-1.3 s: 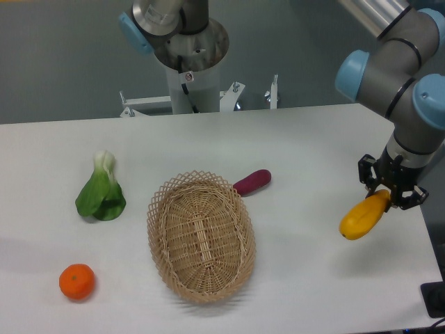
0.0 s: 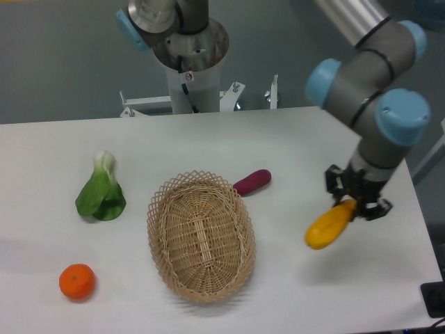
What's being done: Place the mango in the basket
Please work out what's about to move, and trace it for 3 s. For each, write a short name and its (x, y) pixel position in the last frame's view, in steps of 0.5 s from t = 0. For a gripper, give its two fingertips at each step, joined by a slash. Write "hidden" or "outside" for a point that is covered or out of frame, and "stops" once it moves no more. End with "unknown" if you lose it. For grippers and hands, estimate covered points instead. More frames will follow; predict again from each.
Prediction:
yellow mango: (331, 224) (250, 236) (212, 226) (191, 219) stops
black robot gripper: (335, 207)/(354, 219) (258, 216)/(273, 232) (220, 212)/(237, 231) (220, 211)/(243, 232) (269, 212)/(302, 237) (316, 210)/(356, 237) (341, 207)/(382, 235)

